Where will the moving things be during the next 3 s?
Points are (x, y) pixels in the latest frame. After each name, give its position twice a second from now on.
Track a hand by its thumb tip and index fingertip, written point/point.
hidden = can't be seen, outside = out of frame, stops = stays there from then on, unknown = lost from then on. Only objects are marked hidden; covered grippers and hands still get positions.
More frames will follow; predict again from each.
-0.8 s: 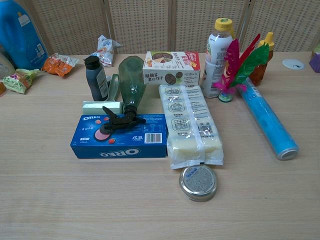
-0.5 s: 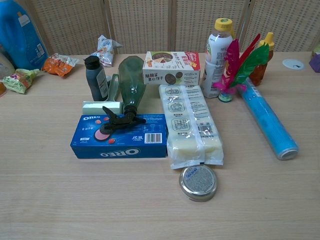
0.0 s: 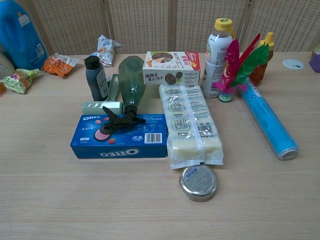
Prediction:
green spray bottle with black trigger: (129, 94) (129, 94) (129, 94) (129, 94) (129, 94) (128, 94) (125, 84)
five-fingered robot hand: outside outside (76, 101)/(135, 70) (94, 118)/(149, 93) (103, 128)/(152, 100) (107, 127)/(141, 105) (107, 113)/(134, 97)

